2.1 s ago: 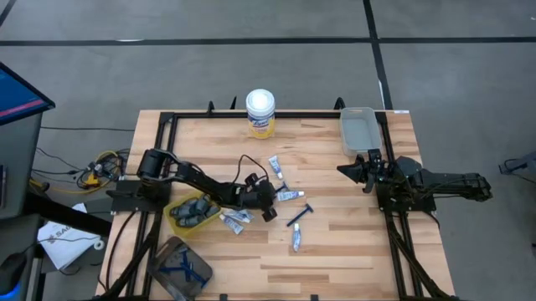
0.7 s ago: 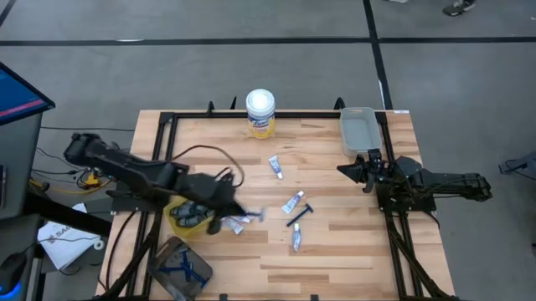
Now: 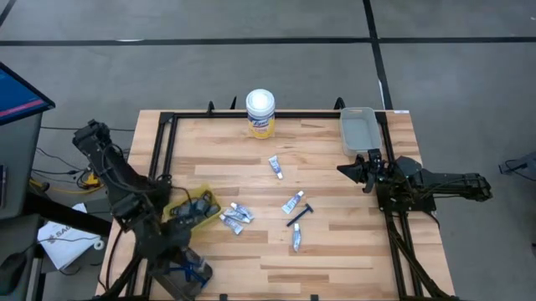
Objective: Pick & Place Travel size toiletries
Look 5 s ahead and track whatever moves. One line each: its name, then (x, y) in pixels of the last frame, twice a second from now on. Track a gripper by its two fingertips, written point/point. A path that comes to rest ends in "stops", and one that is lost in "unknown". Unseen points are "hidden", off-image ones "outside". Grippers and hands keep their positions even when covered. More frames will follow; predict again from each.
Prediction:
blue disposable razor: (193, 262) (180, 273) hidden hidden hidden hidden (173, 280) stops
robot's left gripper: (183, 261)/(183, 262) (164, 271)/(163, 272) (164, 276)/(164, 277) (166, 280)/(165, 281) (171, 277)/(169, 281) (177, 275)/(173, 284) (238, 216)/(236, 222) (281, 174)/(283, 181) (312, 189)/(316, 198) (307, 211)/(310, 219) (297, 208)/(301, 216)

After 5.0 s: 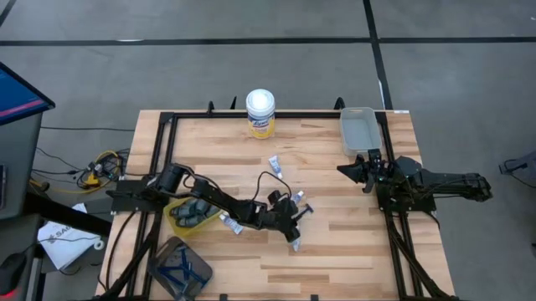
blue disposable razor: (301, 215) (301, 215) (301, 215) (297, 212) (296, 211) (296, 211) (298, 212) (277, 214) (244, 226) (217, 249) (189, 273)
robot's left gripper: (297, 208)/(301, 216) (295, 208)/(299, 216) (295, 209)/(299, 217) (292, 202)/(296, 210) (296, 205)/(301, 212) (290, 209)/(294, 215) (292, 213)/(292, 214) (293, 213)/(293, 214) (218, 229)/(219, 231) (175, 261)/(176, 262) (176, 271)/(177, 273)

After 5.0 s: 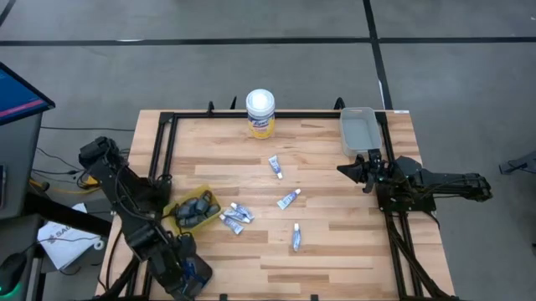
robot's left gripper: (176, 271)/(177, 273) (179, 269)/(179, 272) (185, 264)/(184, 267) (186, 262)/(183, 267) (200, 266)/(198, 273) (225, 223)/(225, 225) (194, 186)/(194, 186) (196, 176)/(196, 176) (197, 191)/(197, 191) (231, 194)/(231, 197) (244, 193)/(243, 203)
robot's right gripper: (337, 168)/(337, 168) (337, 168)/(337, 168) (337, 168)/(337, 168) (337, 168)/(337, 168) (337, 168)/(337, 168) (337, 168)/(337, 168) (337, 167)/(337, 167) (339, 166)/(339, 166) (348, 153)/(348, 153) (343, 157)/(343, 157) (343, 157)/(343, 157)

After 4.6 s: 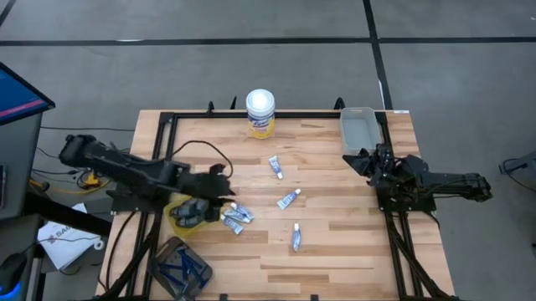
small toothpaste tube: (243, 211) (243, 211) (243, 211) (243, 211) (245, 209) (248, 206) (259, 193) (269, 181) (280, 169) stops
robot's left gripper: (235, 194)/(235, 200) (243, 192)/(241, 202) (232, 194)/(230, 204) (234, 200)/(231, 209) (236, 202)/(233, 210) (236, 203)/(235, 205) (247, 198)/(246, 200) (262, 184)/(262, 186) (276, 175)/(275, 178) stops
robot's right gripper: (343, 157)/(343, 157) (343, 157)/(343, 157) (341, 159)/(341, 159) (341, 159)/(341, 159) (340, 159)/(340, 159) (340, 160)/(340, 160) (342, 154)/(342, 153) (334, 151)/(336, 146) (308, 151)/(309, 145) (287, 165)/(286, 153) (286, 166)/(285, 156)

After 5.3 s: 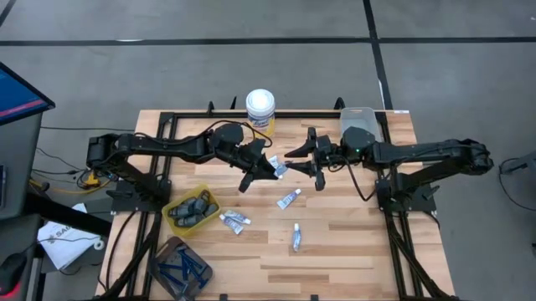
small toothpaste tube: (281, 169) (281, 169) (282, 168) (307, 135) hidden hidden hidden (366, 139) stops
robot's left gripper: (278, 175)/(278, 178) (278, 175)/(278, 178) (279, 175)/(277, 178) (279, 173)/(277, 179) (279, 173)/(277, 178) (278, 173)/(277, 178) (278, 173)/(277, 178) (259, 203)/(257, 207) (251, 219)/(246, 227) (252, 211)/(247, 225) (256, 213)/(252, 227)
robot's right gripper: (286, 165)/(285, 157) (286, 164)/(285, 158) (285, 161)/(285, 161) (310, 128)/(310, 128) (360, 119)/(360, 119) (358, 129)/(358, 129) (356, 132)/(357, 132) (349, 127)/(363, 122) (347, 125)/(362, 120) stops

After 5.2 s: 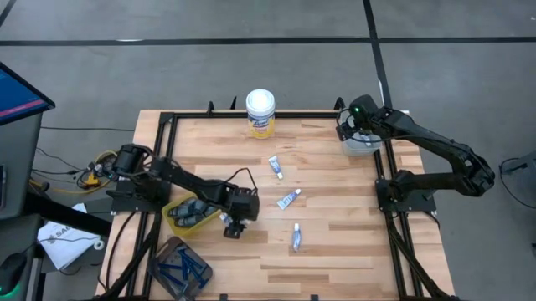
small toothpaste tube: (238, 217) (238, 217) (238, 218) hidden hidden (267, 156) (258, 144) (259, 125) (267, 111) (277, 110) (281, 115)
robot's left gripper: (249, 214)/(245, 228) (251, 214)/(248, 227) (251, 216)/(249, 225) (251, 219)/(250, 222) (266, 206)/(266, 208) (278, 159)/(278, 162) (259, 156)/(259, 160) (264, 97)/(266, 99) (264, 91)/(265, 90) (273, 93)/(273, 92) (278, 101)/(278, 100)
robot's right gripper: (344, 127)/(358, 122) (344, 127)/(357, 121) (344, 127)/(357, 121) (344, 127)/(357, 121) (337, 126)/(350, 120) (332, 120)/(341, 112) (321, 132)/(326, 121) (306, 142)/(308, 127) (294, 136)/(301, 117) stops

